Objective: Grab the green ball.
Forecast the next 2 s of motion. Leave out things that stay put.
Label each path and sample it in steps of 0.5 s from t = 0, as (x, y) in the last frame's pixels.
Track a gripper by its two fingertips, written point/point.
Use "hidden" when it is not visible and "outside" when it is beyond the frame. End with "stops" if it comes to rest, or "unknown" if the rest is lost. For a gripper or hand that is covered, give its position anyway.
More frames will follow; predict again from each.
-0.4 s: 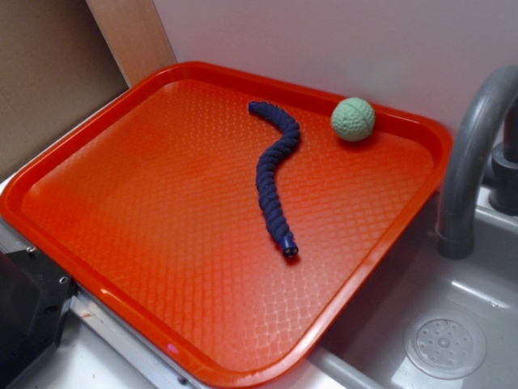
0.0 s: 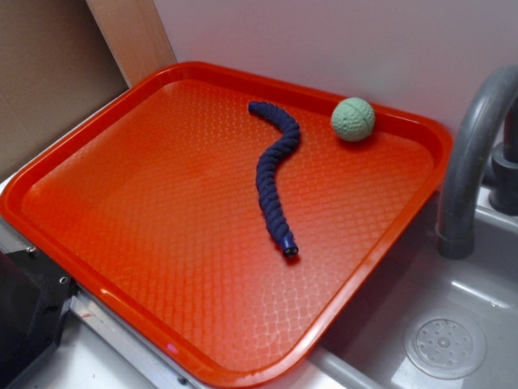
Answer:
green textured ball: (353, 119) (353, 119) (353, 119) (354, 120) (318, 106)
black robot gripper: outside (121, 80)/(167, 108) (289, 102)/(338, 131) (325, 120)/(369, 139) (297, 113)/(333, 125)

